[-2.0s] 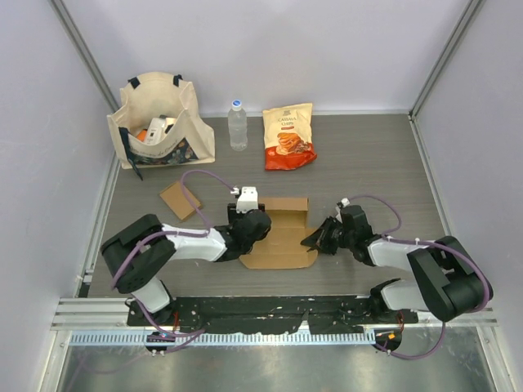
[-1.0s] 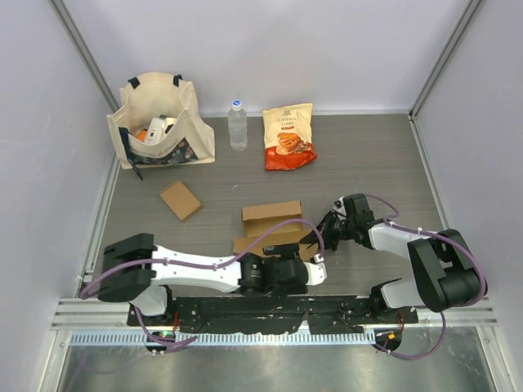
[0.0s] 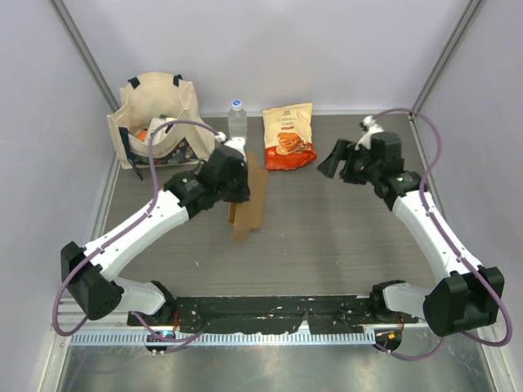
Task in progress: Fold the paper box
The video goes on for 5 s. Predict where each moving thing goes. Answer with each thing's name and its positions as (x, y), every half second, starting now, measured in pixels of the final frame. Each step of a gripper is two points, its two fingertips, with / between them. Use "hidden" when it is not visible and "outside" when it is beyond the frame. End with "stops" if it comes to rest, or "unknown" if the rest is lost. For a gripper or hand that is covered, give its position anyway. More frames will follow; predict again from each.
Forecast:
brown cardboard box with lid: (248, 197) (235, 213) (241, 217) (257, 206) (259, 209) (258, 209) (257, 205) (256, 203) (261, 197) (261, 193) (264, 197)
robot's left gripper: (248, 192)/(249, 192) (229, 195)/(229, 195) (221, 197)/(222, 195) (208, 198)/(231, 188) (215, 200)/(238, 198) (209, 189)/(229, 188) (221, 183)/(234, 182) (230, 174)/(237, 175) (235, 177)/(237, 177) (236, 173)/(236, 173) (235, 182)/(235, 181)
robot's right gripper: (318, 169)/(339, 173) (260, 234)/(279, 217) (255, 218)/(257, 216) (289, 204)/(290, 204) (288, 213)/(288, 213) (286, 212)/(287, 212) (285, 210)/(285, 210) (284, 208)/(284, 208) (288, 202)/(288, 202) (293, 187)/(294, 187) (297, 189)/(297, 189)

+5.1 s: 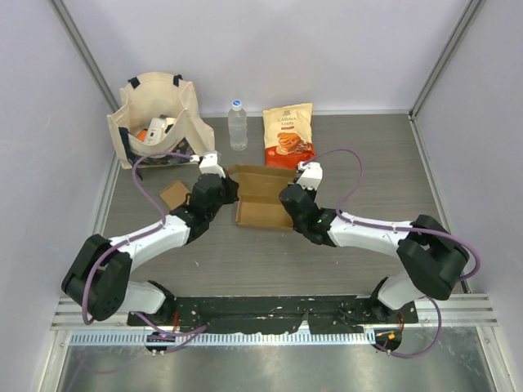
brown cardboard box with lid: (265, 198) (268, 207) (270, 214) (269, 220) (268, 221) (267, 222) (264, 223) (263, 220) (264, 220) (266, 220) (268, 217)
robot's left gripper: (235, 183)/(235, 183) (240, 192)/(240, 192) (241, 199)/(241, 199) (240, 209)/(241, 209) (240, 212)/(240, 212) (239, 214)/(239, 214) (234, 218)/(234, 218) (233, 218)/(233, 218) (236, 219)/(236, 219) (239, 220)/(239, 220) (239, 222)/(243, 221)
robot's right gripper: (296, 190)/(297, 190) (301, 200)/(301, 200) (300, 203)/(302, 203) (299, 208)/(301, 208) (299, 210)/(300, 211) (297, 214)/(301, 215) (297, 237)/(315, 238) (303, 229)/(316, 240) (283, 209)/(289, 228) (280, 203)/(283, 220) (278, 214)/(279, 218)

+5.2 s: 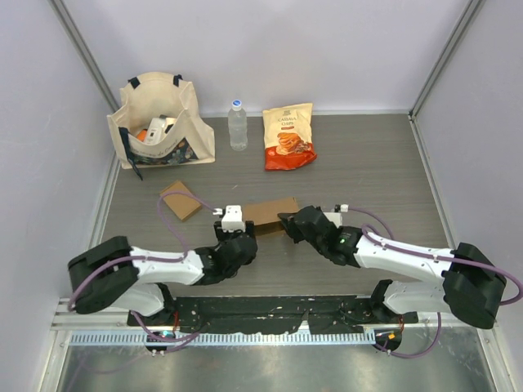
robot's left gripper: (234, 231)/(253, 231) (244, 253)/(260, 261) (252, 206)/(262, 206) (259, 226)/(267, 225) (258, 225)/(268, 225) (263, 233)/(271, 233) (249, 228)/(265, 230) (223, 213)/(243, 205) (233, 216)/(251, 207) (253, 208)/(260, 201) (248, 221)/(249, 208)
robot's right gripper: (280, 215)/(280, 217) (278, 216)/(279, 218) (283, 225)/(288, 235) (278, 243)/(288, 244) (285, 204)/(288, 207) (290, 215)/(290, 218) (293, 199)/(298, 203) (299, 209)/(306, 212) (303, 208)/(306, 209) (305, 206)/(309, 209) (288, 201)/(311, 192)

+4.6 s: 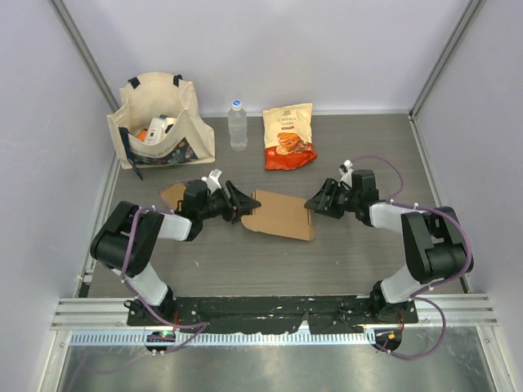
brown cardboard box with lid: (280, 215) (271, 224) (269, 234) (270, 236) (270, 236) (270, 236) (276, 235) (282, 234) stops
robot's left gripper: (254, 211)/(259, 204) (245, 231)/(245, 217) (240, 246)/(241, 229) (240, 244)/(242, 228) (239, 249)/(241, 219) (195, 235)/(208, 211) (215, 217)/(232, 223) (233, 211)/(244, 225) (244, 213)/(250, 224) (250, 217)/(253, 223) (254, 217)/(254, 218)
robot's right gripper: (306, 206)/(316, 210) (282, 206)/(303, 191) (255, 233)/(264, 207) (254, 247)/(259, 221) (254, 240)/(257, 222) (256, 239)/(259, 220) (266, 239)/(270, 222) (271, 241)/(274, 225) (272, 239)/(279, 217) (278, 243)/(285, 223) (279, 240)/(285, 225)

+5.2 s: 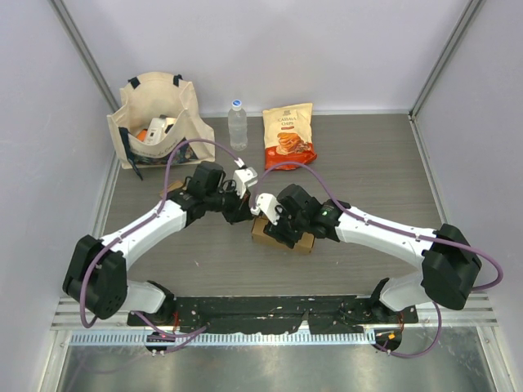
robot's left gripper: (254, 217)/(254, 217) (257, 215)/(257, 215) (259, 214)/(259, 214) (261, 220)/(261, 220) (262, 222)/(262, 222) (261, 223)/(261, 223) (261, 224)/(262, 224) (262, 224)/(262, 224) (262, 225)/(262, 225) (258, 230)/(258, 230) (257, 230)/(257, 230)
robot's right gripper: (279, 240)/(285, 225) (279, 239)/(284, 224) (280, 237)/(286, 223) (278, 239)/(287, 220) (303, 220)/(325, 215) (321, 235)/(335, 234) (323, 233)/(324, 233) (322, 232)/(322, 232) (322, 231)/(323, 231) (313, 240)/(329, 239) (312, 229)/(329, 248)

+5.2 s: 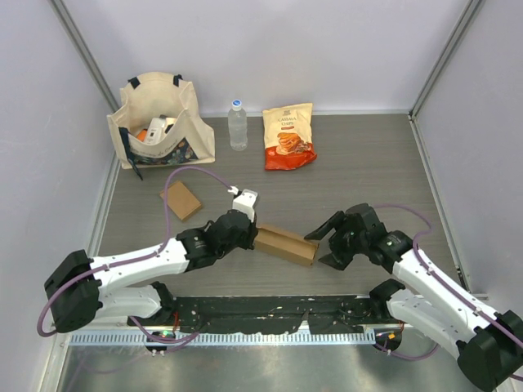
brown cardboard box with lid: (285, 245) (282, 246) (277, 246) (273, 247) (273, 248) (273, 249) (272, 248) stops
robot's left gripper: (257, 230)/(257, 231) (255, 230)/(256, 231) (241, 235)/(255, 240) (281, 213)/(282, 213) (276, 238)/(276, 238) (272, 238)/(272, 238) (271, 237)/(271, 237) (268, 231)/(275, 234) (225, 209)/(243, 212) (231, 238)/(240, 238) (235, 236)/(241, 235)
robot's right gripper: (306, 238)/(320, 259) (304, 241)/(310, 263) (300, 239)/(306, 252) (303, 239)/(310, 251) (303, 238)/(310, 250) (297, 235)/(309, 249) (294, 246)/(302, 254) (292, 253)/(299, 258) stops

